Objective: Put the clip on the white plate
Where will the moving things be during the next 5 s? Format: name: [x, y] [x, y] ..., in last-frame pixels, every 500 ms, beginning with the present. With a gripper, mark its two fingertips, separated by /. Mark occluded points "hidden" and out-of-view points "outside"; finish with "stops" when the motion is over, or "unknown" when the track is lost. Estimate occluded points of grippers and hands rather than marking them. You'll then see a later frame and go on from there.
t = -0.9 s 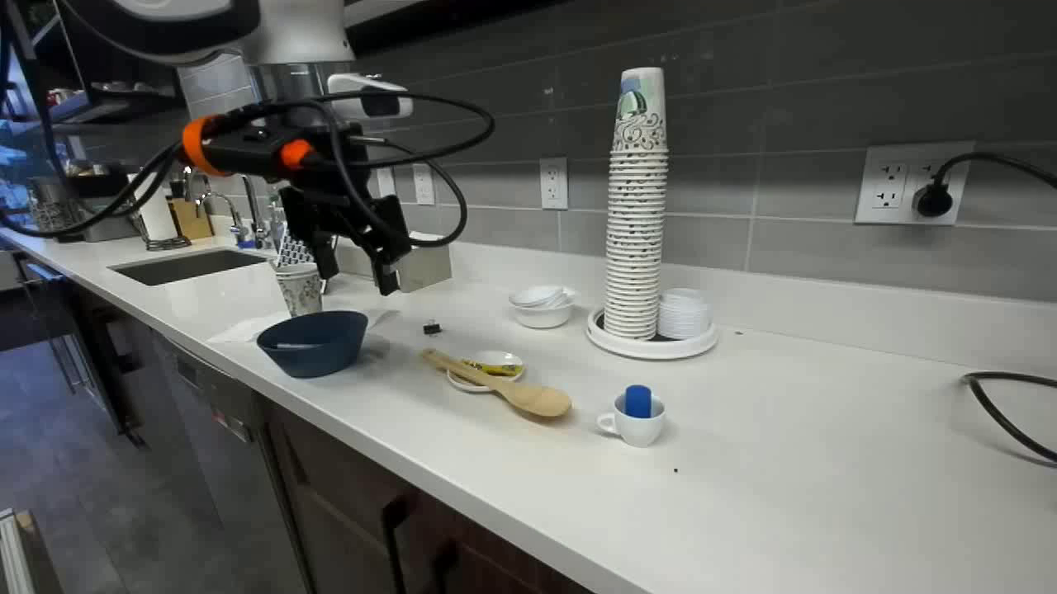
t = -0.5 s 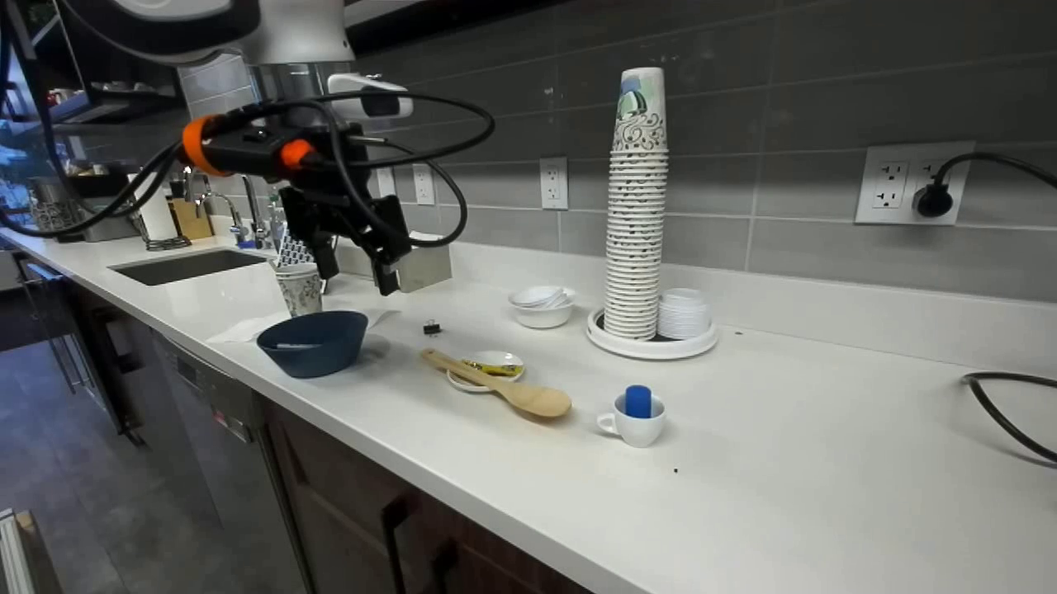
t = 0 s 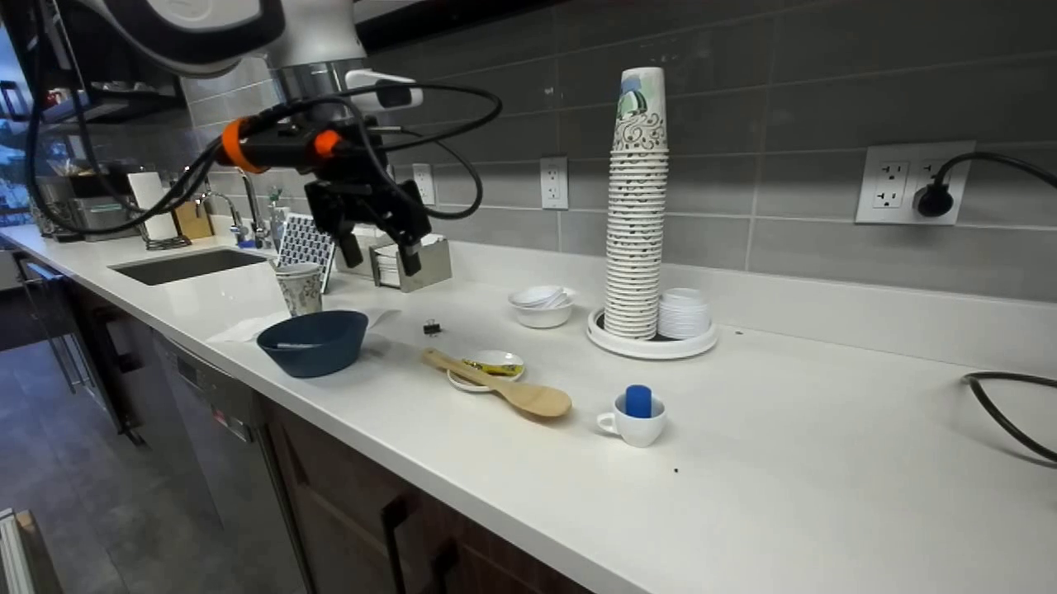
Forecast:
gripper: [412, 274]/[359, 267] [467, 277]/[419, 269] [462, 272]/[417, 264] [451, 291]/[411, 276] [452, 326]/[425, 300] [455, 331]/[430, 303] [451, 329]/[429, 300] [443, 331]/[424, 304] [434, 332]/[423, 314] [428, 329]/[425, 322] [433, 322]/[433, 321]

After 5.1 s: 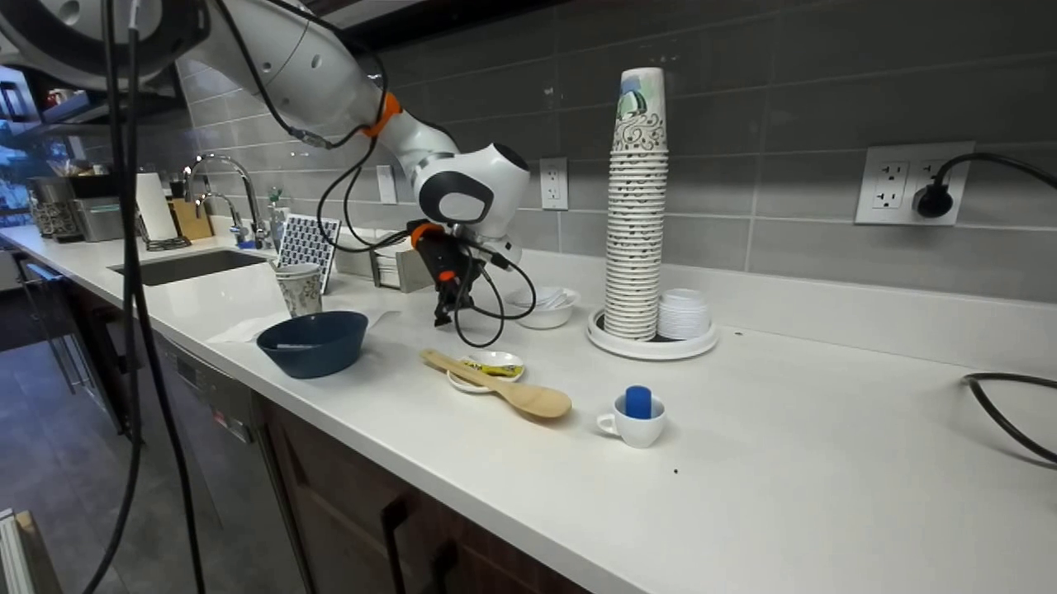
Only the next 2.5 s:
black binder clip: [441, 320] [445, 327] [449, 334] [465, 345] [482, 357] [489, 360]
gripper: [439, 320]/[438, 319] [460, 298]/[460, 298] [441, 328]/[441, 327] [466, 340]/[466, 339] [482, 345]/[481, 339] [469, 343]/[463, 319]

